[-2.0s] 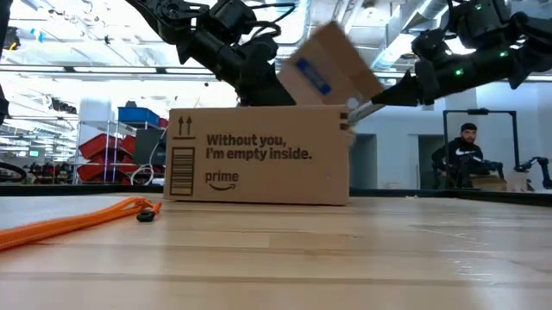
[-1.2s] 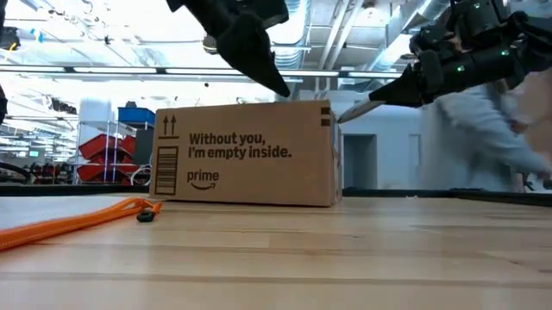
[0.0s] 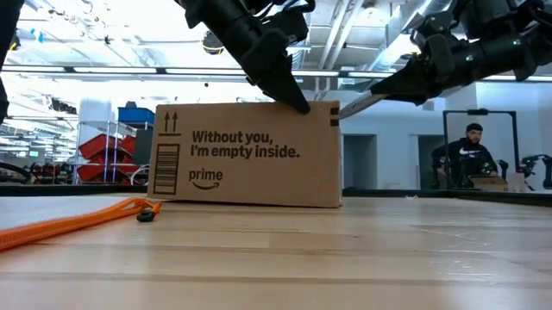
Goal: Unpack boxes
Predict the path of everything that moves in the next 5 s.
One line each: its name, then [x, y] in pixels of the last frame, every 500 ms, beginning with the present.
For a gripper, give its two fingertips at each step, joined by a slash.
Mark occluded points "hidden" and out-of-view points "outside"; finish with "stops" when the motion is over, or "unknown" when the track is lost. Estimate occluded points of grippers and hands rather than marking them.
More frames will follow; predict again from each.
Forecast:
brown Amazon Prime cardboard box: [246, 154] [244, 153] [242, 151] [241, 151] [243, 151] [244, 151] [252, 152] [275, 154] [297, 157] [302, 158] [302, 158]
silver utility knife: [374, 97] [375, 94] [376, 91] [377, 89] [378, 88] [380, 85] [388, 79] [404, 71] [419, 62] [393, 91] [373, 159]
left gripper: [309, 112]/[304, 113] [304, 97]/[299, 98] [299, 81]/[295, 83] [295, 84]/[291, 85] [298, 100]/[293, 101] [305, 98]/[301, 100] [311, 97]/[306, 98] [314, 93]/[309, 94] [317, 89]/[312, 90] [311, 49]/[301, 59] [310, 36]/[303, 51]
right gripper: [370, 91]/[373, 89] [372, 88]/[377, 88] [375, 85]/[381, 88] [376, 84]/[383, 88] [377, 83]/[384, 87] [378, 79]/[386, 85] [386, 74]/[392, 76] [407, 75]/[406, 60] [429, 76]/[420, 44] [393, 87]/[407, 92] [373, 150]/[391, 152]

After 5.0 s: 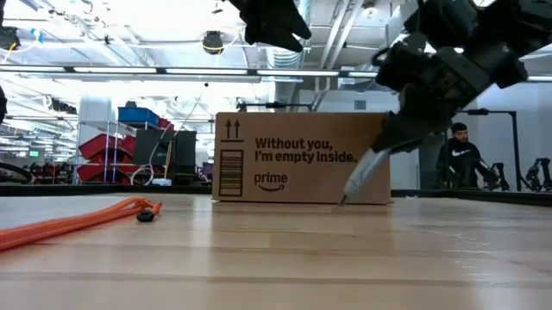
brown Amazon Prime cardboard box: [302, 158] [302, 158] [302, 158] [293, 154] [283, 151] [284, 150] [284, 150] [300, 146] [303, 149] [303, 150] [295, 147]
silver utility knife: [373, 159] [383, 170] [399, 206] stops
left gripper: [310, 36]/[303, 51] [305, 41]/[298, 55] [276, 56]/[272, 66] [278, 73]/[272, 81] [281, 90]/[273, 95] [263, 71]/[256, 74] [213, 129]/[203, 133] [257, 96]/[251, 112] [233, 84]/[224, 89] [233, 118]/[223, 122] [232, 122]/[218, 126]
right gripper: [373, 150]/[391, 152] [411, 201]/[423, 139] [401, 112]/[405, 96] [383, 119]/[393, 112] [365, 125]/[381, 127] [373, 112]/[389, 121] [365, 124]/[378, 135] [365, 118]/[382, 129] [418, 96]/[432, 111] [393, 121]/[411, 130] [385, 131]/[401, 139]

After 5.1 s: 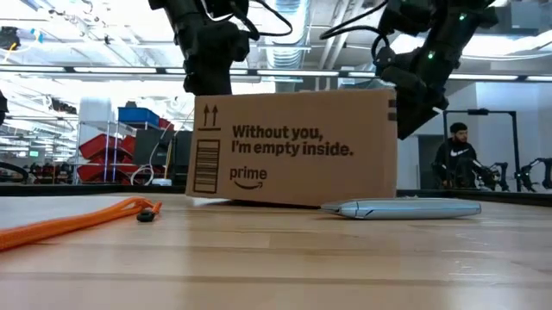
silver utility knife: [401, 208] [401, 208] [401, 208] [409, 208] [429, 208] [409, 158] [362, 75] [333, 24] [330, 20] [327, 15] [326, 13]
left gripper: [231, 121]/[216, 125] [235, 97]/[223, 105] [234, 70]/[226, 83] [232, 68]/[226, 81] [230, 63]/[225, 77] [246, 45]/[232, 60] [276, 18]/[244, 36] [293, 8]/[256, 23] [298, 18]/[265, 27] [315, 22]/[267, 31] [310, 16]/[268, 29]
right gripper: [386, 132]/[401, 139] [398, 129]/[409, 140] [425, 128]/[437, 130] [435, 158]/[457, 152] [438, 185]/[463, 197] [415, 151]/[438, 167] [373, 76]/[393, 86] [346, 29]/[366, 37] [343, 24]/[362, 32] [339, 18]/[355, 28] [338, 16]/[354, 26]

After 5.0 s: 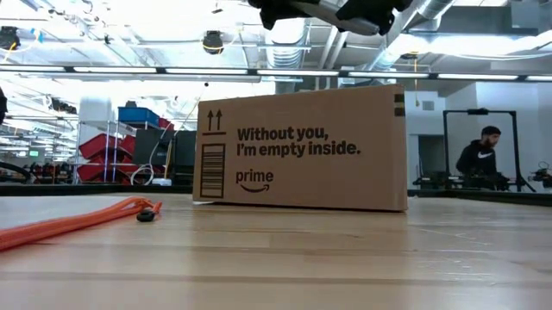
silver utility knife: [326, 13] hidden hidden hidden hidden hidden hidden hidden [436, 63] [439, 70] [438, 76]
left gripper: [310, 16]/[268, 29] [293, 18]/[240, 23] [276, 20]/[213, 17] [266, 22]/[195, 13] [266, 24]/[194, 14] [266, 25]/[193, 15] [267, 25]/[194, 15] [279, 27]/[214, 26] [299, 31]/[245, 46] [301, 34]/[249, 52] [303, 32]/[249, 50]
right gripper: [338, 16]/[354, 26] [354, 10]/[373, 22] [370, 4]/[392, 19] [374, 0]/[395, 15] [361, 0]/[373, 10] [355, 0]/[364, 9] [356, 0]/[366, 9] [381, 20]/[390, 27] [421, 54]/[430, 58] [436, 64]/[445, 68] [436, 72]/[447, 73]

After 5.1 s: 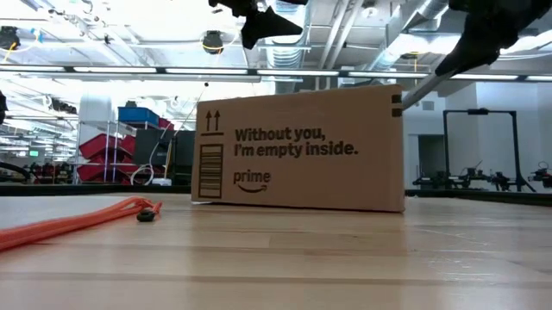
brown Amazon Prime cardboard box: [299, 149] [287, 149] [276, 149] [273, 148] [271, 148] [270, 150] [270, 152] [269, 152] [268, 152] [268, 152] [273, 153]
silver utility knife: [438, 77] [430, 79] [425, 82] [423, 83] [418, 84] [421, 82] [424, 80] [443, 128] [480, 184] [490, 201] [490, 202]
left gripper: [303, 31]/[249, 49] [301, 47]/[264, 59] [315, 64]/[305, 77] [316, 73]/[312, 83] [312, 86]/[308, 91] [317, 94]/[312, 98] [322, 100]/[318, 104] [335, 66]/[325, 75] [317, 66]/[305, 76] [283, 96]/[277, 98] [276, 104]/[271, 105]
right gripper: [436, 73]/[448, 74] [428, 75]/[443, 75] [424, 80]/[441, 77] [422, 81]/[440, 78] [421, 77]/[438, 79] [427, 72]/[445, 77] [435, 67]/[454, 74] [451, 118]/[467, 120] [475, 161]/[484, 130] [436, 110]/[440, 120] [418, 89]/[422, 112]

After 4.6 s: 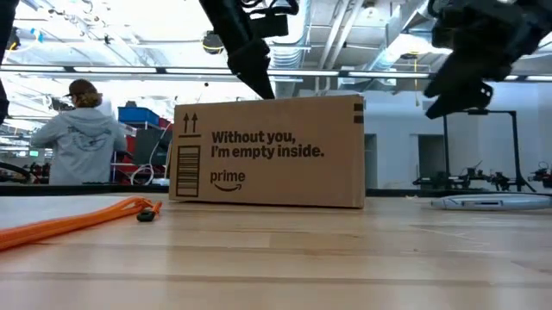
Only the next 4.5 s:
brown Amazon Prime cardboard box: [268, 152] [274, 154] [279, 155] [292, 152] [314, 142] stops
silver utility knife: [490, 202] [490, 202] [490, 202] [490, 202] [504, 202] stops
left gripper: [276, 102]/[272, 103] [276, 104]/[271, 105] [275, 106]/[270, 107] [279, 95]/[273, 96] [288, 66]/[282, 68] [282, 69]/[275, 70] [281, 60]/[275, 61] [282, 46]/[277, 49] [281, 63]/[275, 66] [279, 71]/[272, 72]
right gripper: [425, 95]/[428, 117] [417, 87]/[420, 111] [408, 80]/[412, 105] [398, 63]/[402, 91] [351, 69]/[360, 87] [346, 89]/[363, 102] [347, 93]/[367, 105] [347, 93]/[367, 105] [348, 93]/[368, 105] [353, 90]/[373, 103]

